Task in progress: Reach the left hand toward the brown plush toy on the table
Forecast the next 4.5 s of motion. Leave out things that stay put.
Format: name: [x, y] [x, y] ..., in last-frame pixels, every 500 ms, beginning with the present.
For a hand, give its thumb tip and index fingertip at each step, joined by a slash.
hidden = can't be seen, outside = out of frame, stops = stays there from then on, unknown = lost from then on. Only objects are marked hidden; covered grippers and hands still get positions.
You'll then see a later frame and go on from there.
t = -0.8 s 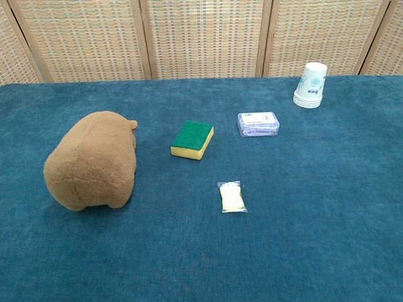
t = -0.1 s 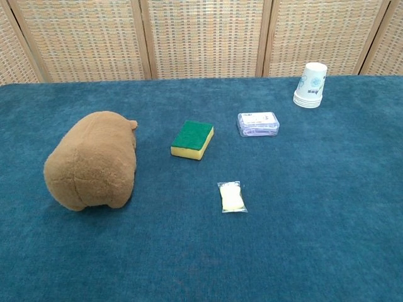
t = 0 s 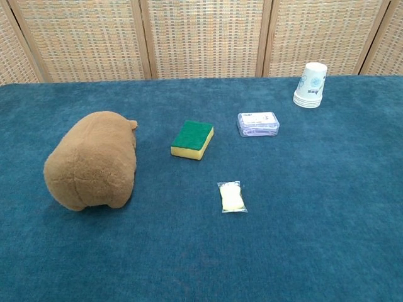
left robot hand: outside outside outside [1, 106]/[17, 92] [44, 113]/[55, 105] [70, 122]/[78, 116] [81, 129]/[90, 119] [86, 127]/[95, 118] [87, 121]/[95, 118] [89, 119]/[95, 117]

